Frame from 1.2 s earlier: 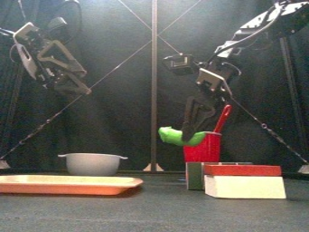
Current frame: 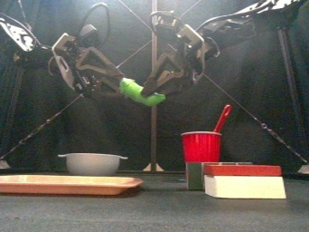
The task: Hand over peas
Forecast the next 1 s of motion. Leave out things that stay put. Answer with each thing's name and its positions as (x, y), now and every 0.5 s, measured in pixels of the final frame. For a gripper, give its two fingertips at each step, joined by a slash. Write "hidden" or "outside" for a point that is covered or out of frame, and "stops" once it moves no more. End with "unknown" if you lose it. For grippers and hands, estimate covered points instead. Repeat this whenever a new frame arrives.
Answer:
left gripper: (124, 76)/(122, 93) (136, 81)/(131, 98) (138, 82)/(132, 98)

